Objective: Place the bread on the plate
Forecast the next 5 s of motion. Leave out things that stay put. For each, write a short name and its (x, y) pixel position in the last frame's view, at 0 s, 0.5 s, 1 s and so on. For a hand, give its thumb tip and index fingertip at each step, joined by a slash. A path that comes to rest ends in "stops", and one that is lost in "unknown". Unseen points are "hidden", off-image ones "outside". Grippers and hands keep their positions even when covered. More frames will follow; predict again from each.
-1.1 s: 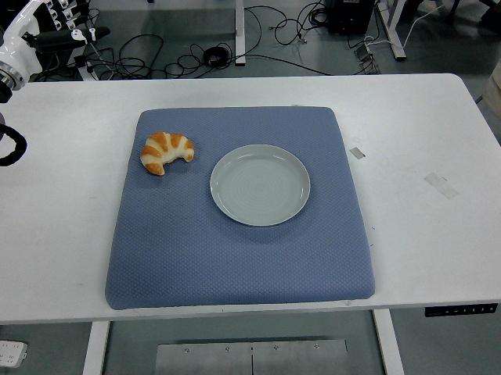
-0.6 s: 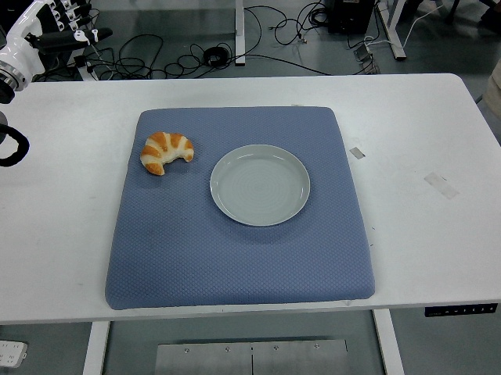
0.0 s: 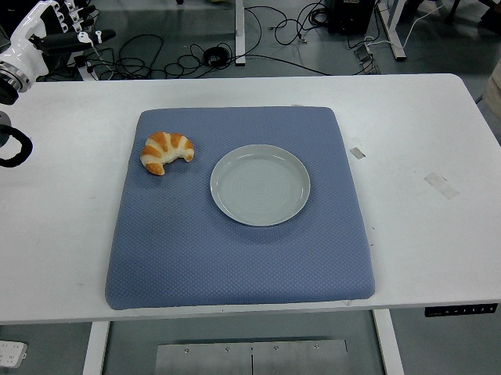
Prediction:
white and black robot hand: (115, 34)/(95, 8) (116, 35)/(96, 10) (115, 36)/(95, 11) (115, 36)/(95, 11) (121, 42)/(101, 8) (143, 57)/(131, 5) (162, 83)/(161, 24) (170, 117)/(179, 60) (174, 147)/(190, 96) (170, 163)/(187, 114) (171, 164)/(186, 122)

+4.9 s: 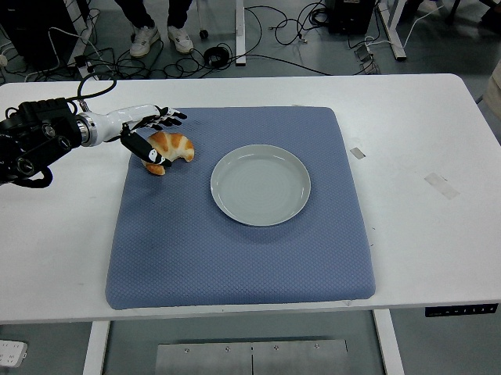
croissant bread: (167, 152) (164, 157) (169, 142) (199, 125) (233, 133) (244, 150) (250, 166) (264, 185) stops
white and black robot hand: (171, 164)/(186, 117) (173, 161)/(186, 138) (178, 144)/(190, 126) (209, 125)/(221, 107) (242, 134)/(255, 116) (254, 151)/(268, 133) (259, 167)/(273, 150) (256, 176)/(275, 145) (251, 154)/(267, 116) (233, 102)/(242, 49) (197, 55)/(194, 3)

